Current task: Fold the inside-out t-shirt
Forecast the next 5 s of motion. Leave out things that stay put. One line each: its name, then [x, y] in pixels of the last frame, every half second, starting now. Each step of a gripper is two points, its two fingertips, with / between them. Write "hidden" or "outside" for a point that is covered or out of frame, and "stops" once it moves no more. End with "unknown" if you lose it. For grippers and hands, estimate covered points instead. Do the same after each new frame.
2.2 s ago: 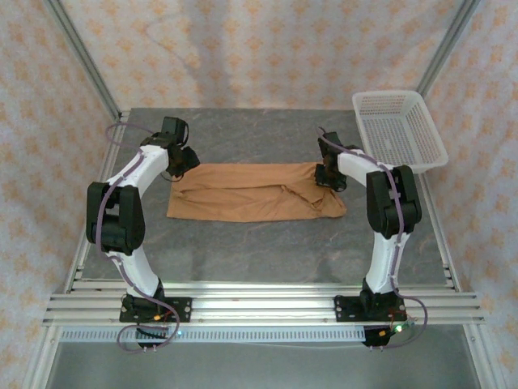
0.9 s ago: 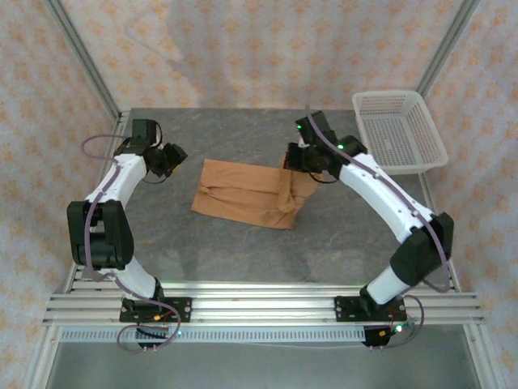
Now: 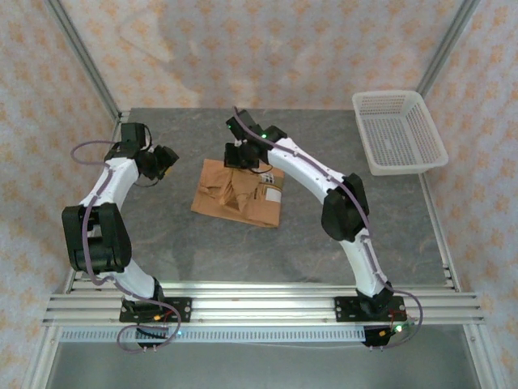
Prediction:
orange-brown t-shirt: [240, 193] [238, 193] [238, 193] [238, 193] [239, 193] [239, 193] [239, 194] [239, 193] [240, 194] [245, 202] [245, 211]
robot's left gripper: [169, 167]/[176, 160] [168, 169]/[175, 161] [252, 180]/[261, 177] [255, 191]/[263, 188] [209, 199]/[217, 195] [209, 182]/[218, 178] [243, 187]/[250, 184] [199, 161]/[205, 157] [219, 174]/[226, 170] [221, 185]/[229, 182] [208, 169]/[217, 165]
robot's right gripper: [231, 163]/[231, 163] [212, 162]/[227, 163] [303, 188]/[304, 188] [299, 183]/[299, 183] [293, 182]/[293, 182] [272, 175]/[272, 175] [274, 180]/[274, 180] [273, 180]/[273, 180] [264, 168]/[267, 169] [277, 196]/[279, 197] [268, 191]/[276, 193]

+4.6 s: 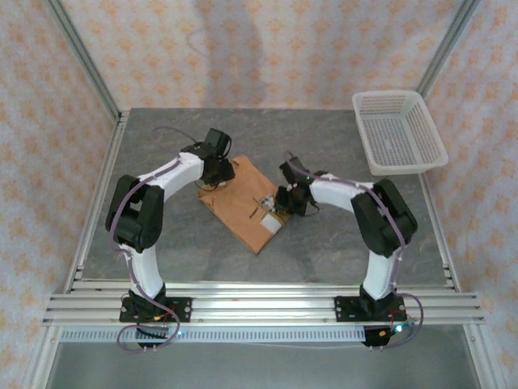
orange-brown t-shirt: [246, 203] [244, 212] [243, 216] [242, 218] [241, 218] [242, 218] [243, 218] [246, 200] [261, 109] [257, 136] [252, 179]
robot's left gripper: [220, 179]/[228, 176] [205, 178]/[214, 174] [207, 200]/[217, 195] [207, 174]/[222, 169] [208, 182]/[222, 178] [212, 186]/[224, 181] [222, 182]/[222, 182] [233, 174]/[234, 174] [226, 98]/[226, 98] [234, 188]/[234, 188] [227, 166]/[228, 165]
robot's right gripper: [279, 208]/[280, 209] [265, 180]/[273, 182] [265, 202]/[272, 204] [272, 188]/[284, 191] [265, 187]/[277, 189] [270, 188]/[276, 189] [272, 188]/[276, 189] [273, 180]/[273, 180] [276, 91]/[276, 91] [286, 202]/[286, 202] [277, 165]/[277, 165]

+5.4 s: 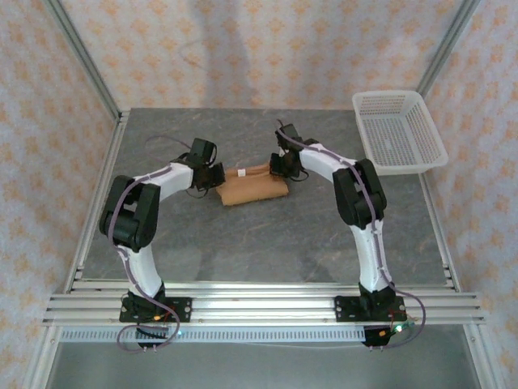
orange-brown t-shirt: [252, 184] [251, 183] [244, 181] [231, 175] [217, 170] [212, 166] [211, 162] [196, 159] [177, 159] stops
robot's left gripper: [219, 179]/[219, 179] [225, 159]/[243, 154] [234, 184]/[249, 177] [201, 169]/[215, 162] [195, 162]/[210, 153] [183, 170]/[196, 159] [200, 150]/[214, 141] [196, 155]/[209, 145] [169, 157]/[181, 147] [155, 147]/[182, 141] [143, 194]/[169, 189]
robot's right gripper: [274, 172]/[276, 172] [292, 155]/[310, 161] [308, 179]/[325, 186] [306, 179]/[323, 186] [245, 155]/[254, 162] [225, 160]/[229, 167] [254, 145]/[265, 154] [285, 168]/[298, 176] [322, 178]/[339, 187] [357, 180]/[386, 188] [356, 181]/[383, 190]

